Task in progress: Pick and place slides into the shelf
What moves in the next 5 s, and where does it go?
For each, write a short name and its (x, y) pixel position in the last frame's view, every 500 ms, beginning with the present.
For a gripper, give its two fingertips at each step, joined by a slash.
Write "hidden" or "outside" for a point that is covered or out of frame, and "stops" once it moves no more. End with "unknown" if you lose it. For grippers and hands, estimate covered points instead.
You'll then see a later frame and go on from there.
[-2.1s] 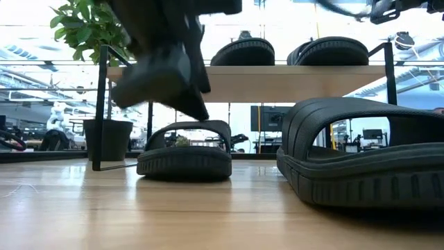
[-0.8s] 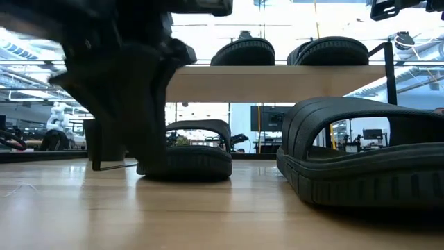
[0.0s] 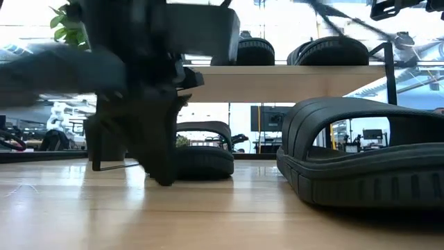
wooden shelf with black metal frame: (246, 91) (246, 91) (246, 91) (246, 91) (246, 91) (246, 91) (246, 91) (248, 89) (248, 89) (258, 85) (258, 85)
robot's left gripper: (164, 181)/(163, 182) (114, 60)/(113, 60) outside (133, 30)/(133, 30) (117, 76)/(117, 76) (115, 102)/(115, 102) (122, 102)/(122, 102) (114, 94)/(114, 94) (112, 93)/(112, 93) outside outside
robot's right gripper: outside outside outside outside outside outside outside outside outside outside (350, 7)/(345, 10)

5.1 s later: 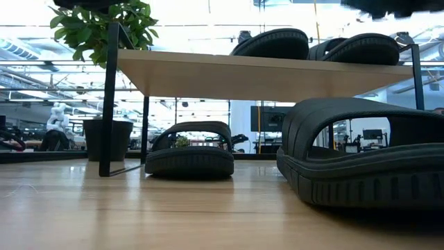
wooden shelf with black metal frame: (258, 85) (258, 85) (257, 85) (252, 85) (242, 85) (237, 84) stops
robot's left gripper: outside (115, 13)/(115, 13) (119, 4)/(119, 4) (119, 5)/(119, 5) (125, 22)/(125, 22) (126, 22)/(125, 22) (124, 2)/(123, 1) outside (115, 2)/(114, 2) stops
robot's right gripper: outside (373, 18)/(373, 18) (391, 83)/(391, 83) (378, 65)/(378, 65) (377, 62)/(377, 62) (372, 57)/(372, 57) (359, 31)/(359, 31) outside outside outside outside

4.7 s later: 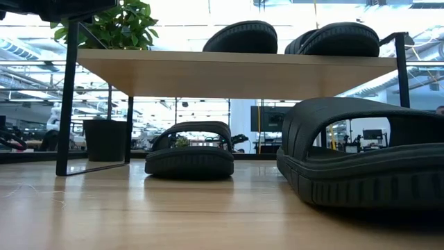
black slide sandal: (370, 154) (370, 154) (370, 154) (370, 154) (370, 154) (370, 155) (370, 155) (362, 155) (356, 148) (346, 152) (361, 152)
robot's left gripper: (115, 1)/(114, 1) (115, 1)/(114, 0) (115, 3)/(114, 3) (116, 5)/(114, 5) (117, 7)/(115, 6) (117, 7)/(115, 6) (117, 6)/(115, 6) (116, 9)/(115, 8) stops
robot's right gripper: outside outside outside outside (430, 24)/(367, 21) (436, 68)/(376, 57) (383, 128)/(347, 99) (336, 122)/(334, 119) (325, 103)/(325, 102) (325, 133)/(325, 132) (347, 107)/(344, 103)

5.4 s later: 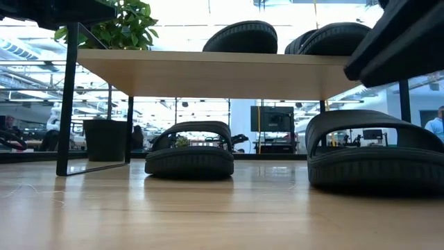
black slide sandal: (378, 152) (378, 152) (378, 152) (378, 152) (378, 153) (373, 154) (371, 154) (375, 153) (375, 153) (369, 153) (356, 152)
robot's left gripper: (116, 14)/(115, 13) (116, 14)/(115, 14) (116, 15)/(115, 14) (115, 21)/(114, 21) (115, 23)/(114, 22) (115, 23)/(114, 22) (115, 25)/(113, 25) stops
robot's right gripper: (350, 80)/(341, 74) (379, 78)/(359, 73) (425, 31)/(370, 28) (357, 96)/(338, 74) (359, 123)/(347, 101) (353, 159)/(346, 136) (346, 154)/(345, 151) (370, 136)/(370, 136) outside (329, 123)/(329, 123) (365, 185)/(364, 185)

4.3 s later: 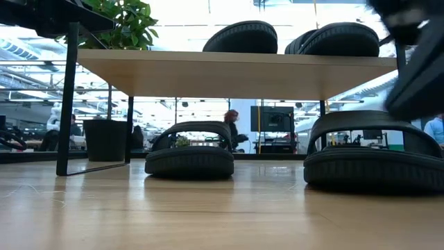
black slide sandal: (375, 153) (361, 152) (347, 152) (338, 152) (332, 152) (326, 152) (319, 152) (312, 151) stops
robot's left gripper: (115, 26)/(113, 26) (115, 26)/(113, 26) (114, 28)/(113, 28) (114, 28)/(113, 28) (114, 28)/(113, 28) (114, 29)/(113, 29) (114, 29)/(113, 29) (114, 29)/(113, 29) (114, 29)/(113, 29) (114, 29)/(113, 29) (114, 15)/(113, 15)
robot's right gripper: (373, 112)/(372, 112) (330, 165)/(329, 165) (387, 189)/(387, 188) (413, 150)/(412, 150) (419, 184)/(418, 183) (361, 183)/(361, 182) (331, 179)/(331, 179) (327, 178)/(326, 178) (361, 147)/(361, 147) outside outside

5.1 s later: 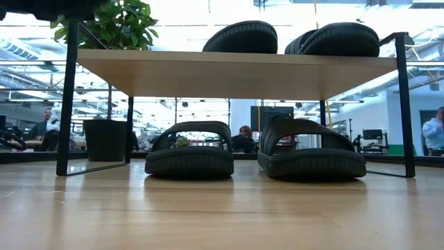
robot's left gripper: outside outside outside outside outside outside outside (89, 14)/(89, 14) (80, 31)/(80, 31) (80, 40)/(80, 40) (80, 54)/(80, 54)
robot's right gripper: outside outside outside outside outside outside outside (371, 10)/(371, 11) (366, 37)/(366, 37) (369, 46)/(368, 46) (367, 47)/(366, 47)

